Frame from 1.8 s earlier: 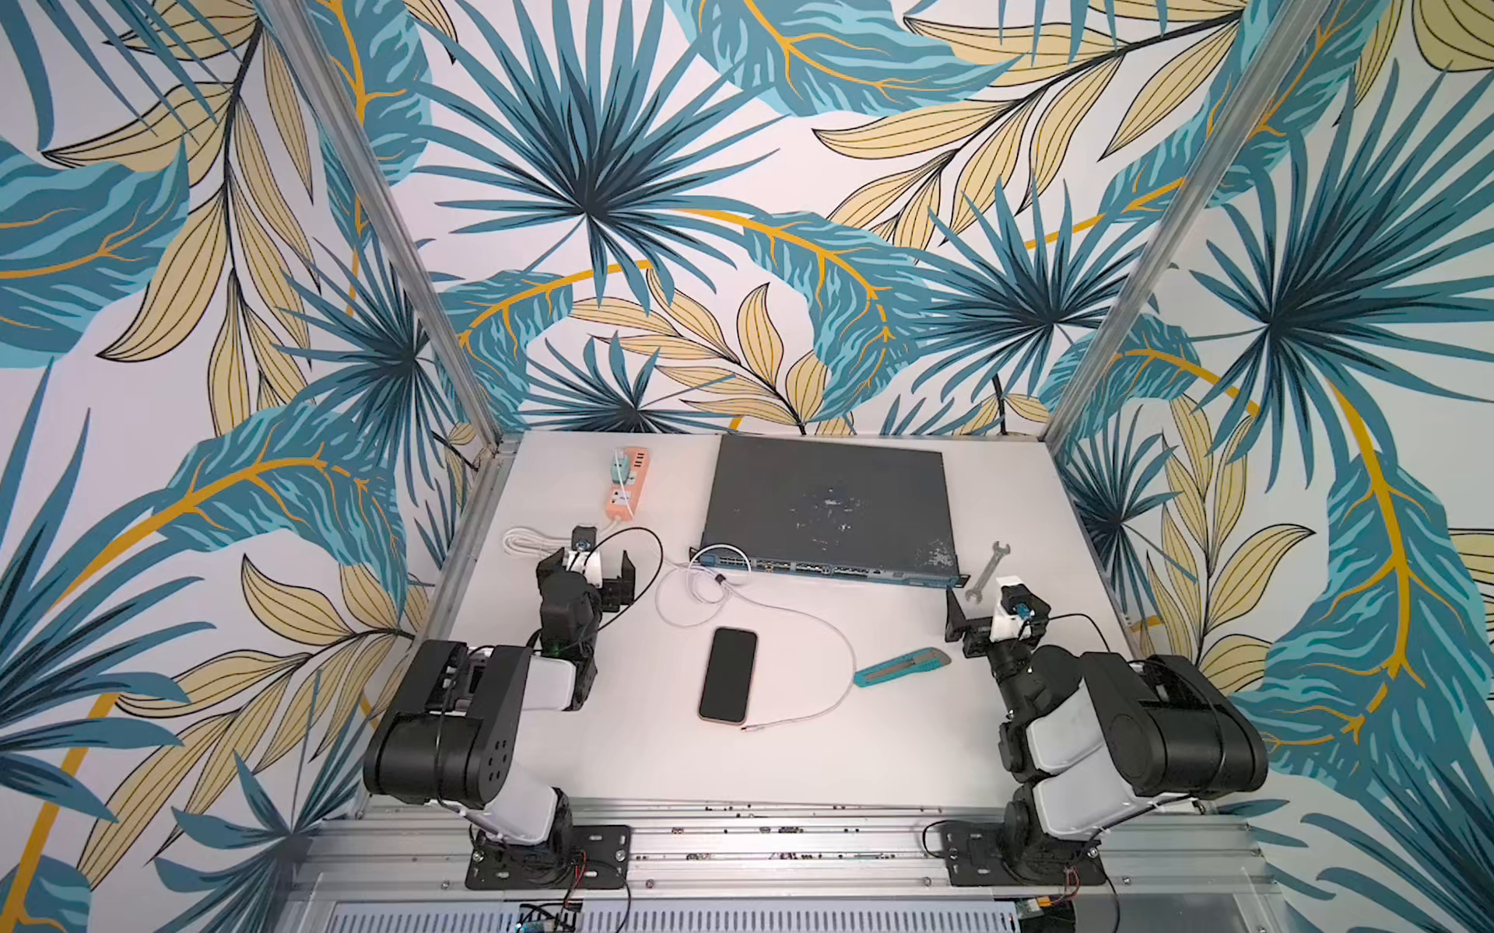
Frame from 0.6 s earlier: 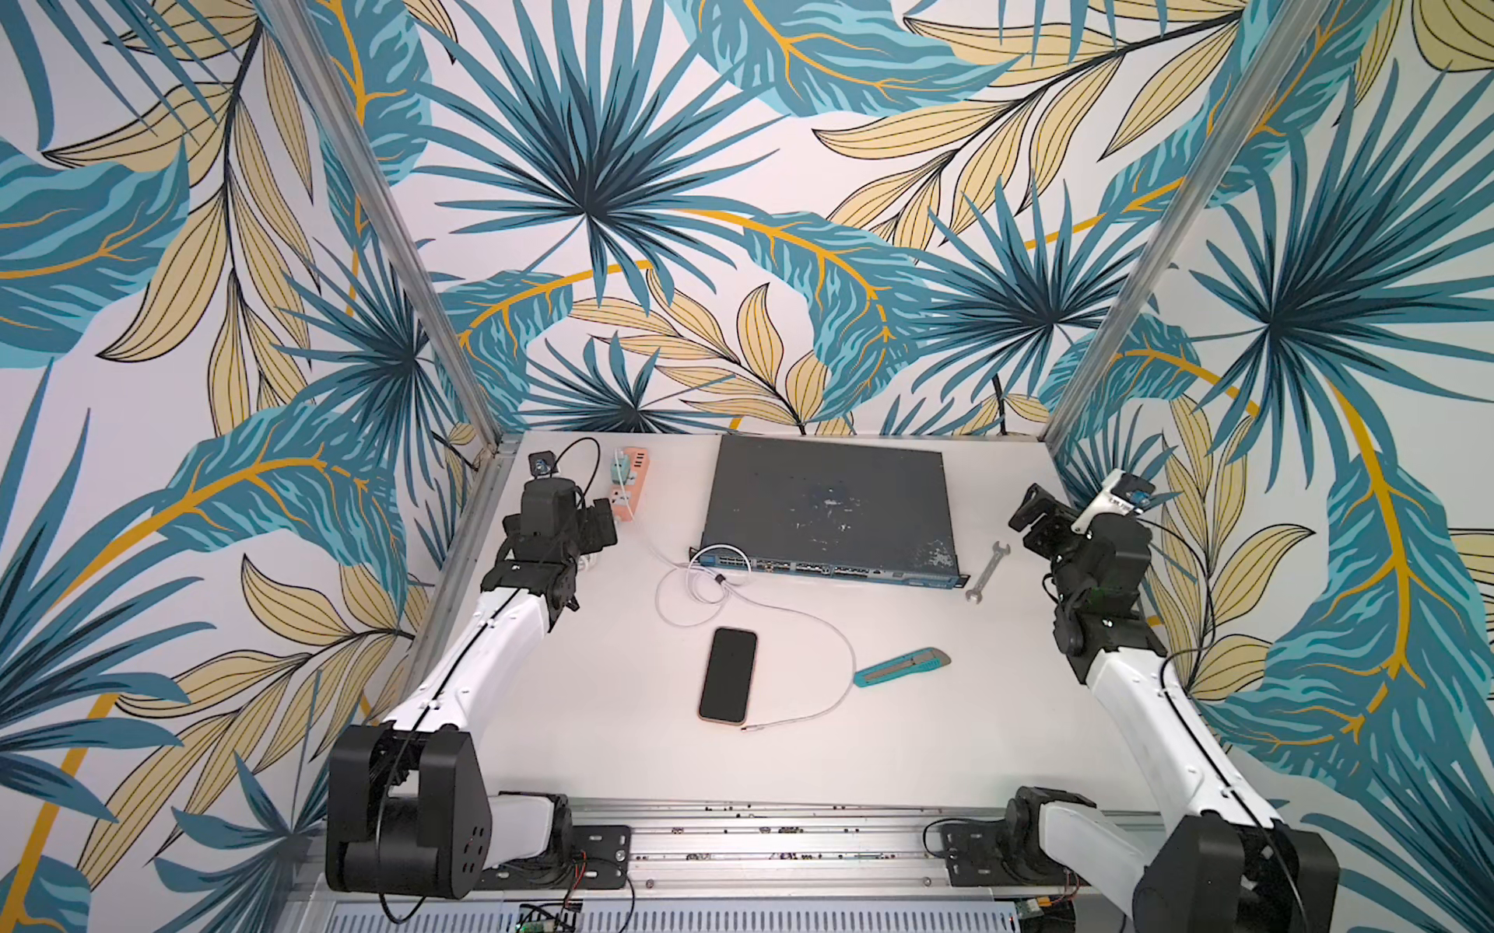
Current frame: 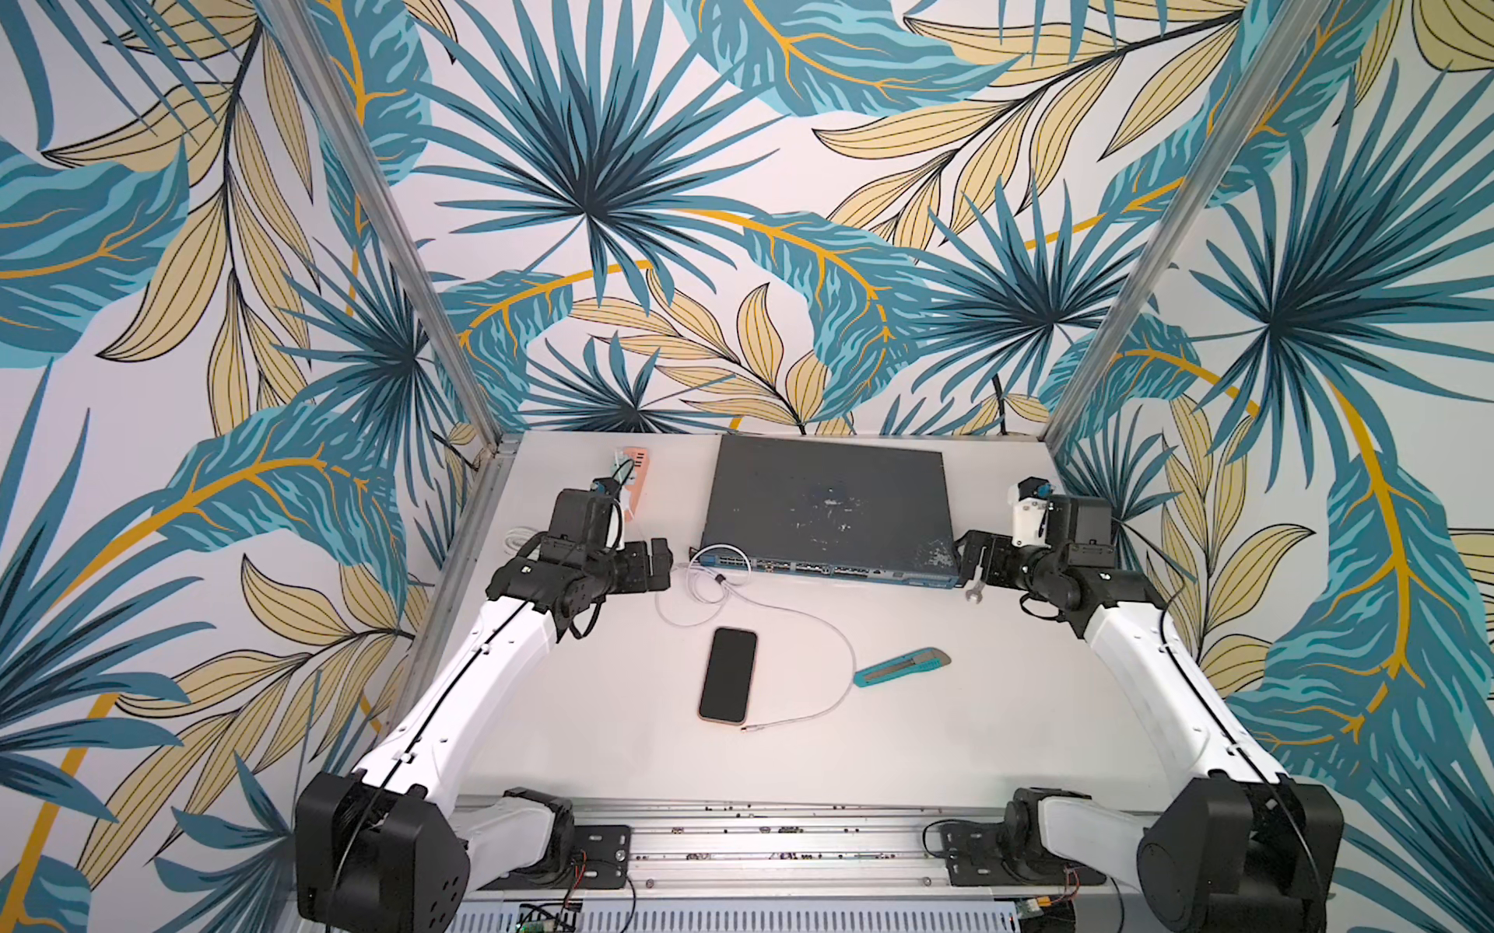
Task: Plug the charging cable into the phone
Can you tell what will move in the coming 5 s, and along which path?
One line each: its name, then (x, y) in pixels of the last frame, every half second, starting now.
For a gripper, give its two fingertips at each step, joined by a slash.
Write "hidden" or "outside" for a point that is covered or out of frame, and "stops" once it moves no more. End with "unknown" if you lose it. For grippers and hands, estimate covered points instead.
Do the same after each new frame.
teal utility knife: (901, 667) (901, 667) (901, 667) (901, 667) (901, 666) (899, 662) (899, 660) (910, 656) (914, 655) (915, 655) (932, 647)
robot's left gripper: (611, 562)/(671, 559) (645, 582)/(704, 588) (644, 587)/(703, 595) (644, 594)/(701, 600) (640, 599)/(698, 605) (638, 601)/(697, 607) (634, 605)/(693, 611) stops
robot's right gripper: (954, 548)/(1010, 557) (915, 616)/(965, 594) (891, 651)/(932, 615) (888, 670)/(923, 627) (888, 692)/(916, 646) (873, 669)/(901, 623) (879, 661)/(896, 639) (896, 649)/(912, 634) (906, 638)/(927, 622) (891, 658)/(921, 635) (896, 643)/(908, 634)

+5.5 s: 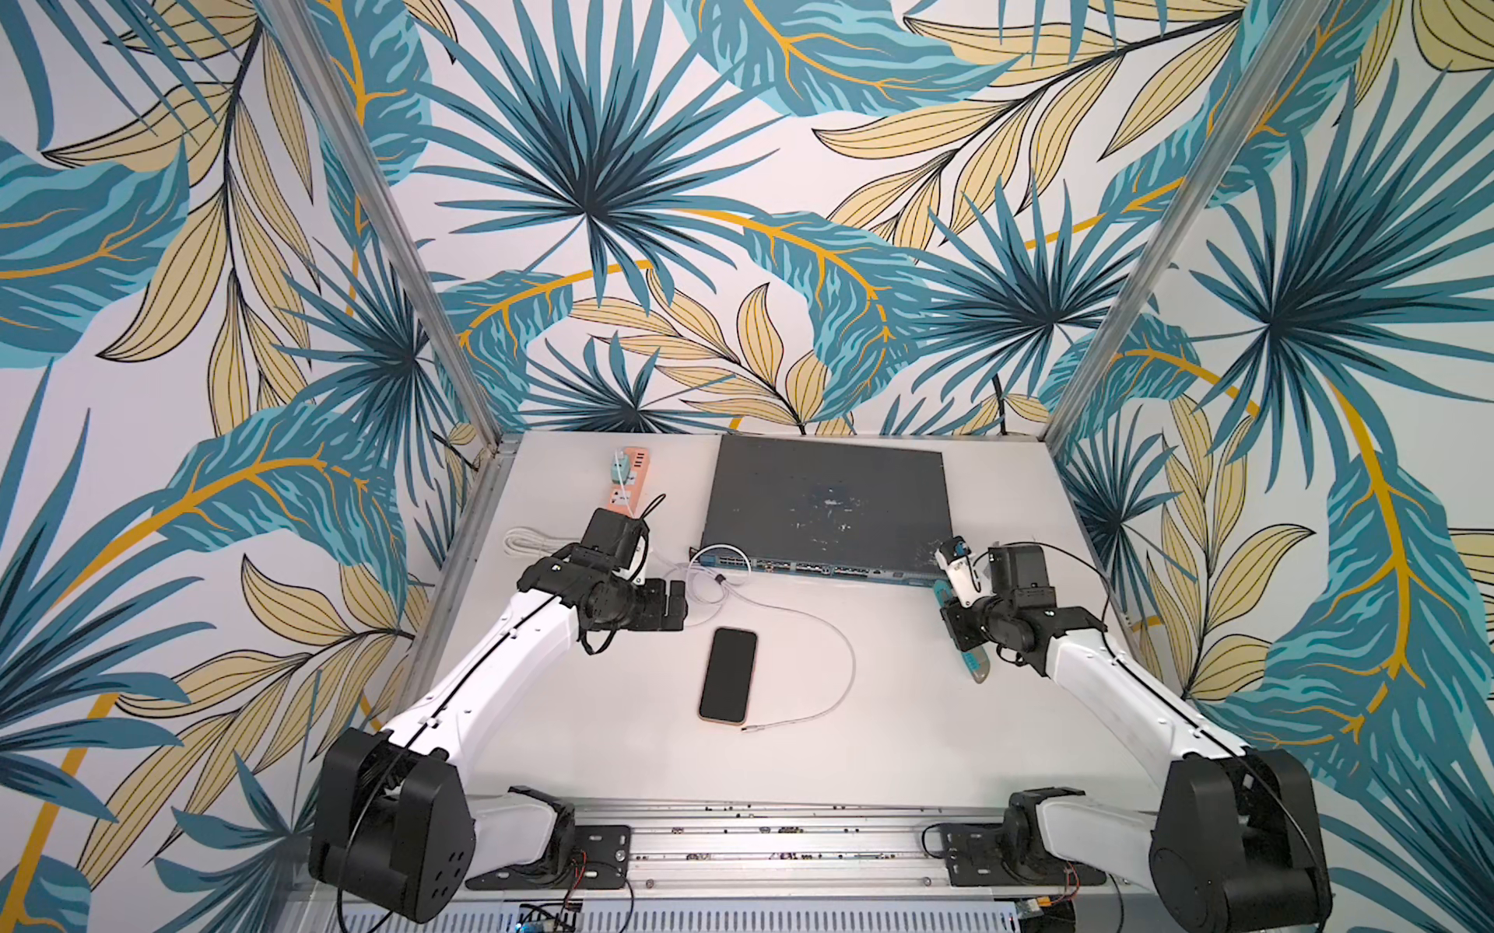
teal utility knife: (962, 632) (995, 637) stops
robot's left gripper: (626, 611)/(685, 610) (624, 611)/(683, 610) (620, 611)/(680, 609) (617, 616)/(677, 609) (630, 640)/(693, 632) (640, 640)/(701, 632) (638, 642)/(700, 637) (631, 648)/(693, 644) stops
robot's right gripper: (943, 614)/(959, 607) (994, 625)/(1012, 624) (992, 558)/(1053, 565) (965, 524)/(1019, 535) (858, 575)/(903, 560) (812, 651)/(839, 606) (802, 720)/(815, 669) (808, 739)/(815, 695) (800, 731)/(803, 697) (794, 729)/(796, 709) (798, 721)/(798, 718)

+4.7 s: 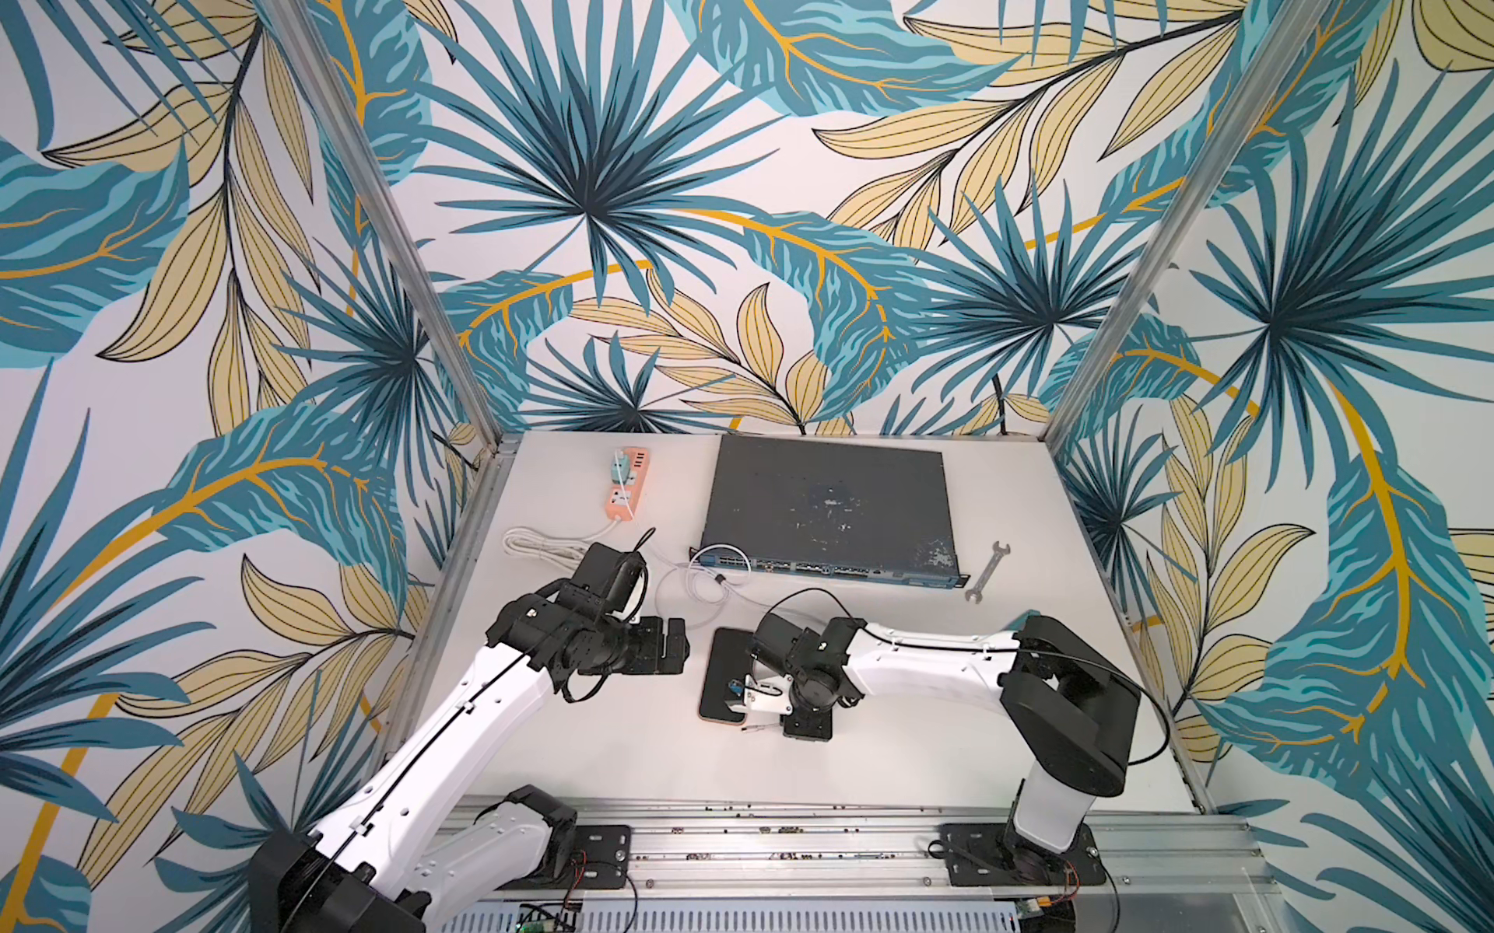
white charging cable: (747, 613) (747, 613) (745, 603) (742, 589) stops
robot's left gripper: (625, 653)/(688, 652) (623, 653)/(687, 651) (637, 638)/(697, 626) (678, 606)/(718, 572) (709, 588)/(742, 557) (730, 571)/(757, 547) (740, 564)/(759, 547) (744, 564)/(756, 552) (750, 560)/(753, 557) stops
robot's right gripper: (795, 727)/(795, 714) (806, 721)/(806, 718) (817, 680)/(817, 678) (805, 596)/(806, 594) (793, 572)/(794, 570) (785, 591)/(787, 589) (779, 589)/(781, 587) (778, 593)/(780, 591) (779, 595)/(781, 593) (758, 607)/(776, 583) (750, 589)/(766, 571)

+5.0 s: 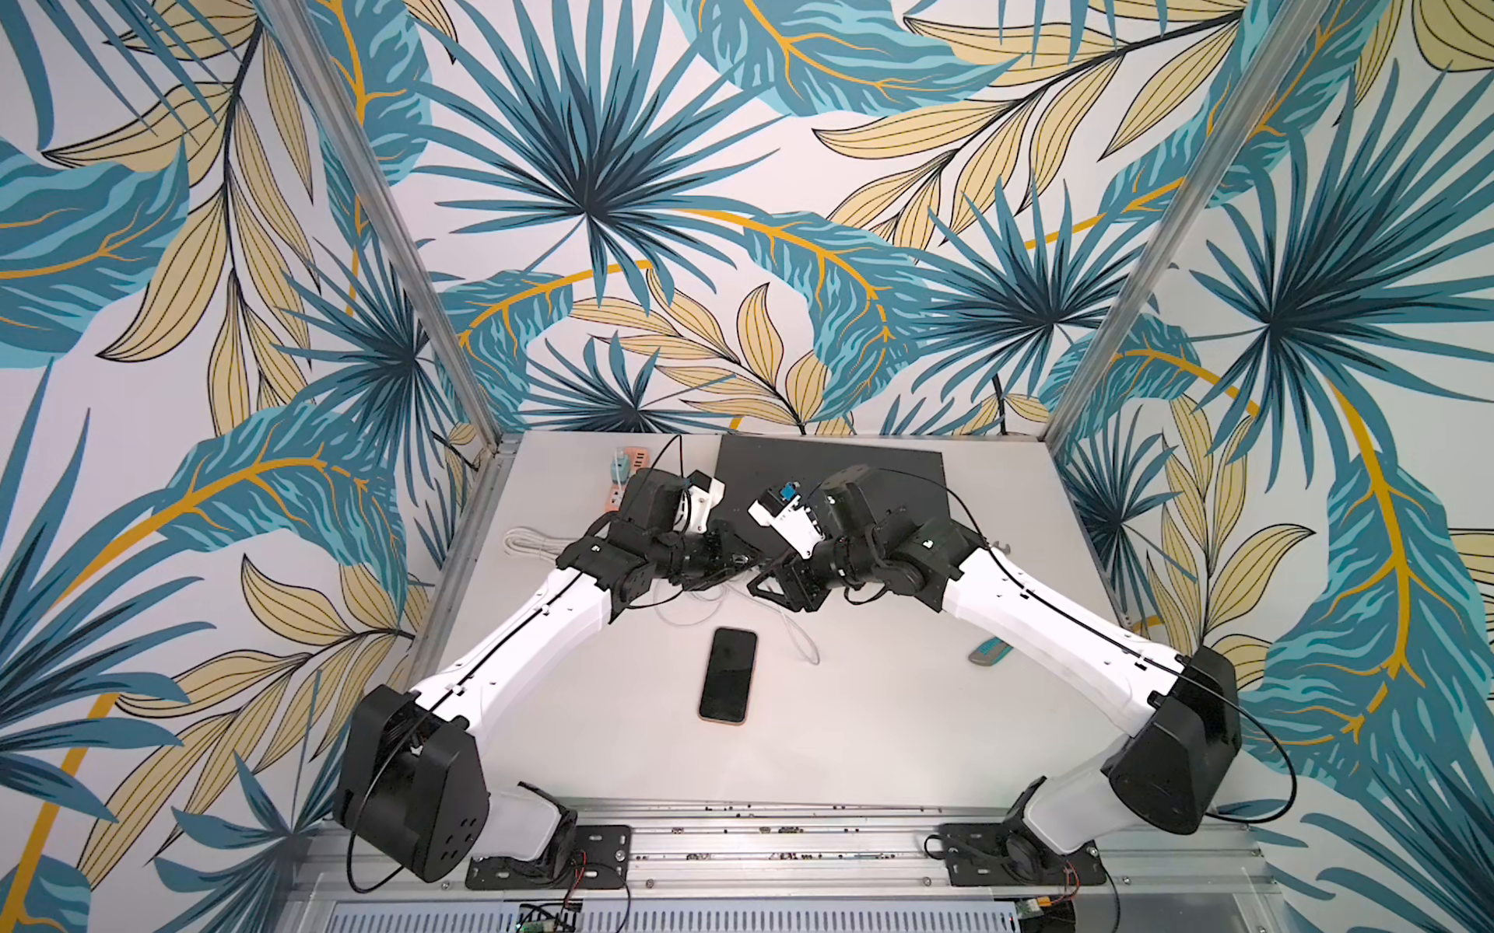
robot's left gripper: (761, 557)/(763, 556) (760, 556)/(763, 555) (762, 554)/(764, 553) (761, 551)/(763, 550) (723, 567)/(767, 545) (666, 580)/(724, 567) (674, 614)/(737, 628) (688, 630)/(749, 647) (698, 638)/(758, 653) (702, 642)/(761, 656) (705, 647)/(763, 661)
robot's right gripper: (750, 589)/(766, 571) (755, 579)/(769, 567) (755, 577)/(766, 568) (754, 574)/(757, 571) (766, 585)/(769, 582) (802, 566)/(805, 564) (812, 554)/(816, 552) (828, 559)/(832, 558) (835, 569)/(839, 568) (845, 567)/(849, 566) (848, 567)/(852, 566)

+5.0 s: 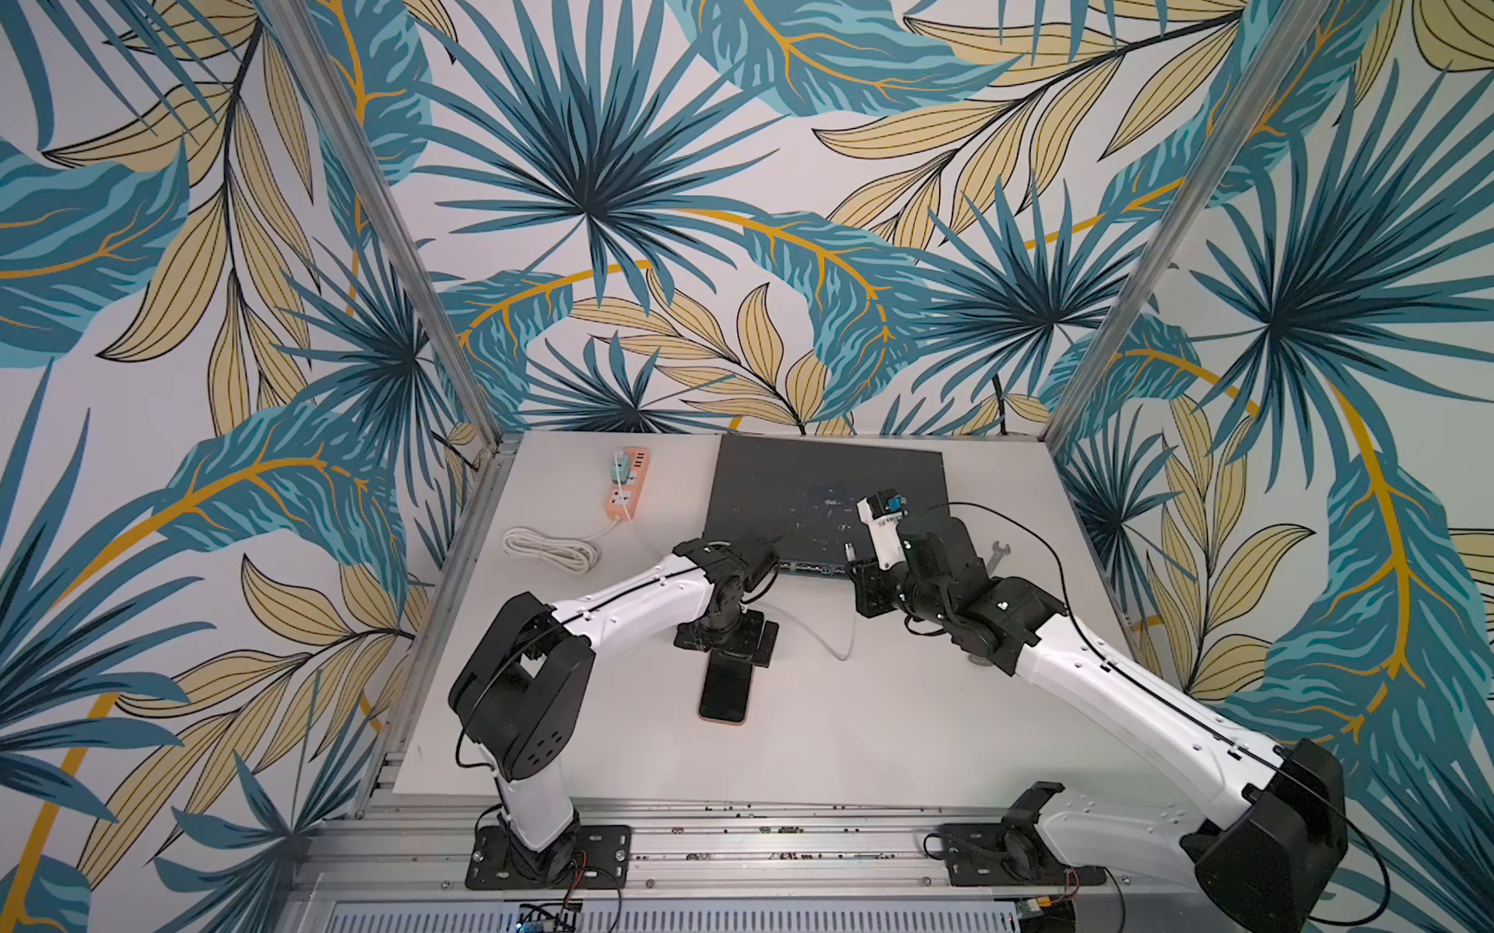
black smartphone: (728, 674) (728, 674) (728, 674) (726, 676) (726, 674) (726, 671) (721, 660) (726, 657) (717, 639) (691, 620) (663, 606)
robot's left gripper: (705, 647)/(763, 661) (704, 655)/(761, 667) (706, 653)/(759, 664) (709, 655)/(753, 663) (709, 656)/(754, 660) (700, 656)/(746, 653) (698, 644)/(741, 632) (703, 647)/(745, 630) (690, 631)/(729, 606) (663, 623)/(695, 589) (637, 612)/(667, 576)
robot's right gripper: (848, 567)/(852, 566) (852, 567)/(855, 566) (853, 571)/(857, 569) (865, 575)/(868, 574) (863, 577)/(867, 575) (855, 575)/(858, 573) (852, 553)/(855, 551) (849, 555)/(852, 554) (837, 553)/(841, 551) (826, 524)/(830, 522) (811, 532)/(814, 529)

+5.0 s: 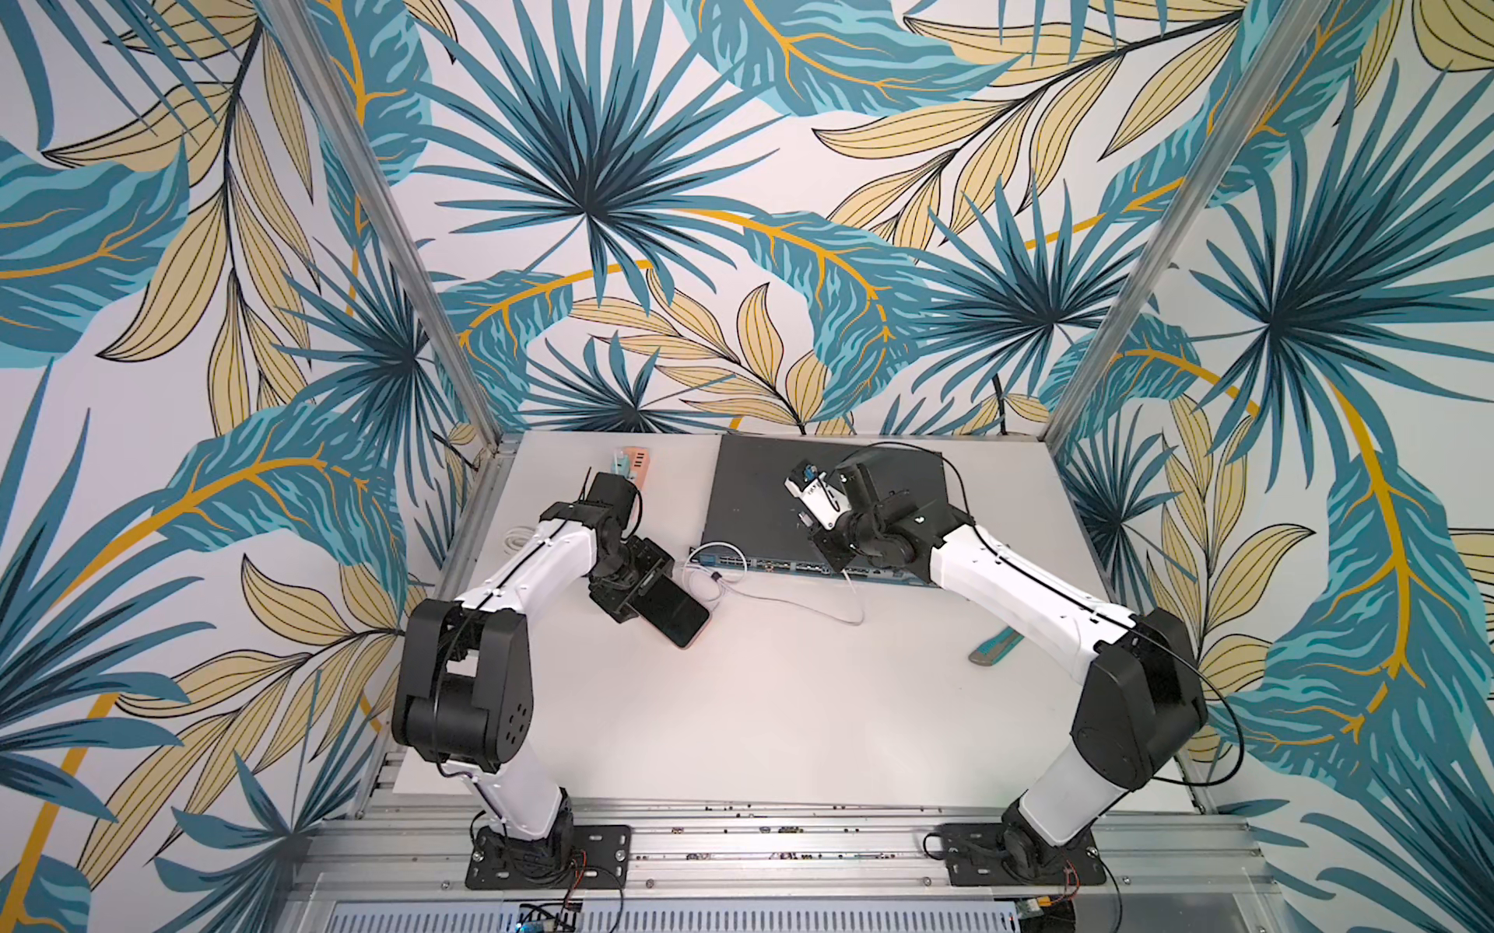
white charging cable: (742, 583) (736, 583) (732, 591) (727, 601) stops
black smartphone: (663, 606) (655, 598) (641, 599) (625, 603) stops
robot's left gripper: (637, 612)/(667, 576) (629, 606)/(657, 568) (615, 606)/(642, 567) (600, 614)/(628, 574) (597, 620)/(623, 578) stops
robot's right gripper: (811, 532)/(814, 529) (776, 547)/(778, 543) (740, 595)/(741, 591) (709, 631)/(710, 627) (698, 634)/(700, 630) (698, 635)/(700, 631) (699, 633)/(700, 629) (692, 641)/(693, 637) stops

